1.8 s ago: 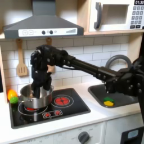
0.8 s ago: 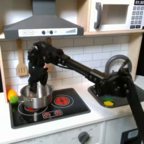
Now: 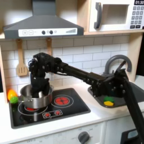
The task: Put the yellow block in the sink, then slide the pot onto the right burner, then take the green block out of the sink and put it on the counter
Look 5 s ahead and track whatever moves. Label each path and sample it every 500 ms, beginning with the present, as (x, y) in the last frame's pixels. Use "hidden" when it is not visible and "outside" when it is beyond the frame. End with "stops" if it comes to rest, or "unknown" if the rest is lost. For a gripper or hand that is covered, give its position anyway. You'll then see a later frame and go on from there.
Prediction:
steel pot: (37, 96) (38, 96) (45, 96) (54, 95) (60, 95) (66, 95) (72, 94) stops
gripper: (39, 95) (43, 98) (50, 96) (60, 95) (71, 94) (78, 94) (73, 84) (75, 81) (87, 78) (97, 81) (107, 82)

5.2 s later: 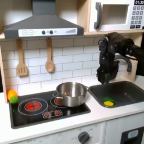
gripper: (107, 79) (112, 69) (122, 70) (126, 79) (126, 82) (122, 82) (122, 82) (122, 82) (119, 81) (115, 81) (113, 84)

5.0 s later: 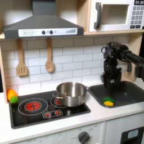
gripper: (113, 84) (111, 83) (107, 85) (107, 88) (107, 89) (107, 91) (106, 95) (106, 97) (106, 99) stops

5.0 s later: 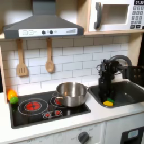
green block: (109, 102) (110, 100) (111, 94) (111, 89) (109, 88) (111, 90) (113, 91) (113, 91) (113, 90) (108, 90) (104, 92)
gripper: (106, 100) (107, 98) (109, 91) (109, 85) (105, 84) (107, 86) (111, 87) (116, 92) (116, 88) (105, 85) (100, 88)

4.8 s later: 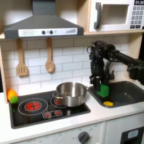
green block: (103, 91) (105, 93) (101, 96) (94, 96) (90, 97) (95, 102) (98, 104) (99, 104) stops
gripper: (101, 86) (102, 90) (100, 91) (91, 92) (88, 94) (90, 100) (96, 101) (97, 99) (97, 98) stops

